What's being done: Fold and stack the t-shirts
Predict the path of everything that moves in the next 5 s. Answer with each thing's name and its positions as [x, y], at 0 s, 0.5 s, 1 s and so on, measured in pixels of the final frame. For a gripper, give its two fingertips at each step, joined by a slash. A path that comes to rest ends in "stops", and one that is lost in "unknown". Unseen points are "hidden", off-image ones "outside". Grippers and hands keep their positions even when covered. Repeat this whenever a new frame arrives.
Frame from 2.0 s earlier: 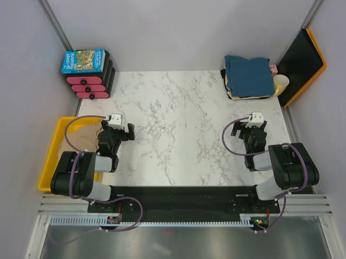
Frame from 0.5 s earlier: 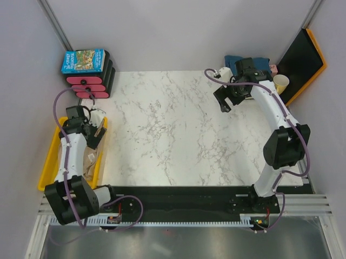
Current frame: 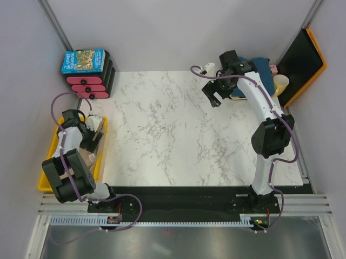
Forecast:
tan t-shirt: [80, 148] [82, 148] [82, 148] [86, 133] [105, 83] [197, 140] [197, 140] [197, 139] [200, 133] [218, 112] [232, 101]
robot's left gripper: [79, 143]/[93, 150] [82, 130]/[95, 137] [91, 141]/[100, 145] [80, 109]/[80, 109] [114, 67]/[114, 67] [158, 74]/[167, 90] [135, 103]/[148, 114] [136, 103]/[148, 113] [147, 96]/[158, 105] [151, 97]/[161, 106] [177, 88]/[185, 100]
robot's right gripper: [213, 106]/[223, 94] [212, 110]/[222, 98] [210, 111]/[219, 98] [209, 112]/[218, 99] [215, 107]/[226, 93] [222, 92]/[239, 79] [206, 120]/[214, 106] [199, 137]/[202, 122] [206, 129]/[206, 129] [231, 76]/[231, 76] [246, 89]/[246, 89]

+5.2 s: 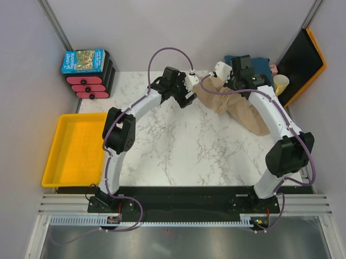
tan t-shirt: [234, 103] [191, 104] [178, 119] [183, 127] [183, 127] [179, 121] [174, 111] [168, 100] [165, 104] [170, 107] [170, 106]
robot's left gripper: [183, 89]/[190, 102] [113, 87]/[128, 95] [117, 85]/[133, 93] [143, 101]/[152, 113] [152, 105]/[158, 118] [157, 114]/[157, 114] [148, 104]/[148, 104] [132, 74]/[132, 74] [122, 79]/[127, 88] [111, 79]/[122, 93] [130, 96]/[137, 112]
robot's right gripper: [242, 85]/[242, 85] [202, 69]/[202, 69] [228, 103]/[237, 87] [213, 120]/[217, 106] [209, 129]/[213, 117] [208, 125]/[209, 123] [216, 114]/[216, 114] [236, 97]/[236, 97] [238, 90]/[244, 76] [222, 104]/[226, 89] [197, 135]/[195, 124]

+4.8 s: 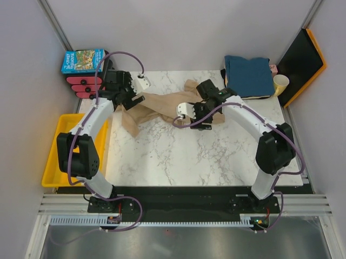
robot's left gripper: [123, 86]/[132, 101] [131, 117]/[135, 133] [126, 124]/[130, 140] [131, 121]/[135, 137] [131, 122]/[135, 139] [129, 121]/[134, 137] [130, 122]/[135, 138] [138, 124]/[142, 139] [131, 120]/[136, 132] [131, 130]/[131, 130] [130, 123]/[130, 123]
robot's right gripper: [200, 130]/[198, 116] [192, 135]/[190, 124] [185, 130]/[182, 119] [182, 130]/[179, 119] [180, 133]/[177, 123] [179, 128]/[179, 127] [185, 117]/[185, 117] [187, 111]/[187, 111] [188, 111]/[188, 111] [190, 120]/[188, 111] [189, 136]/[187, 127]

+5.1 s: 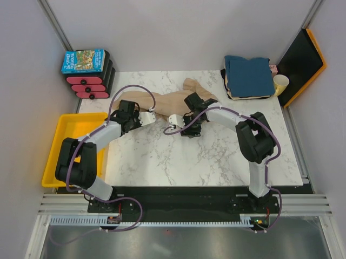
robot's left gripper: [130, 122]/[130, 122] [130, 121]/[130, 121] [130, 120]/[130, 120] [129, 116]/[129, 116] [128, 92]/[128, 92] [129, 98]/[129, 98] [128, 102]/[128, 102] stops
robot's right gripper: [190, 138]/[188, 128] [188, 134]/[184, 125] [185, 128]/[183, 124] [186, 123]/[186, 123] [200, 104]/[197, 95] [191, 123]/[188, 111] [185, 127]/[179, 117] [187, 130]/[180, 121] [186, 128]/[182, 123] [183, 122]/[183, 122] [186, 118]/[186, 118]

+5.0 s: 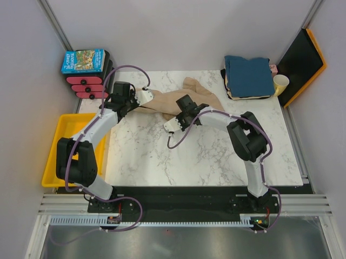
tan t-shirt: [176, 100] [172, 90] [171, 78] [174, 68] [175, 79] [177, 99] [176, 107] stops
robot's left gripper: [128, 102]/[128, 102] [127, 89]/[127, 89] [121, 56]/[121, 56] [115, 38]/[115, 38] [108, 57]/[108, 57] [123, 94]/[123, 94] [128, 101]/[128, 101] stops
robot's right gripper: [186, 118]/[186, 118] [208, 75]/[208, 75] [225, 52]/[225, 52] [236, 35]/[236, 35] [225, 69]/[225, 69] [199, 116]/[199, 116] [190, 108]/[190, 104] [193, 103]/[197, 91] [195, 127]/[198, 115] [190, 143]/[194, 130] [189, 138]/[193, 127]

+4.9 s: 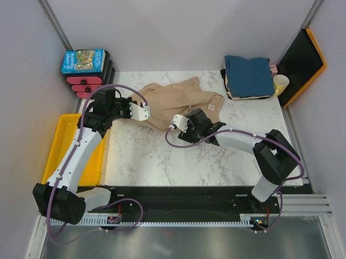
tan t-shirt: [176, 105] [176, 105] [177, 100] [181, 77] [179, 63] [181, 85] [177, 88] [167, 33] [170, 71] [174, 110] [174, 118]
robot's left gripper: [128, 102]/[128, 102] [127, 101]/[127, 101] [128, 96]/[128, 96] [118, 40]/[118, 40] [101, 26]/[101, 26] [78, 22]/[78, 22] [107, 34]/[107, 34] outside [114, 84]/[114, 84] [127, 140]/[127, 140] [123, 159]/[123, 159]
robot's right gripper: [189, 138]/[193, 126] [190, 132]/[190, 132] [199, 110]/[199, 110] [247, 25]/[247, 25] [269, 7]/[269, 7] outside outside outside [237, 79]/[237, 79] [237, 128]/[237, 128] [242, 145]/[242, 145]

